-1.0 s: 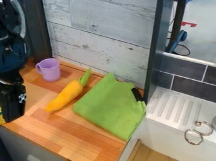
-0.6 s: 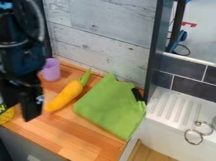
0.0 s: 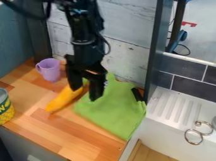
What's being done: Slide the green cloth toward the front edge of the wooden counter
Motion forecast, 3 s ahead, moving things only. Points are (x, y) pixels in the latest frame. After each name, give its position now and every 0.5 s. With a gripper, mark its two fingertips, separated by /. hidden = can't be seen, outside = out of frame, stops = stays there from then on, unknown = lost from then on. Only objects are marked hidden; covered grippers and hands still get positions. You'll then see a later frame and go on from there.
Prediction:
green cloth: (112, 106) (112, 106) (112, 106) (104, 116) (98, 125) (94, 133) (89, 140)
black robot gripper: (75, 90)/(94, 100) (93, 101)/(114, 109) (97, 110)/(116, 120) (89, 120)/(108, 130) (83, 128)/(101, 140) (78, 137)/(96, 149) (73, 145)/(92, 158)

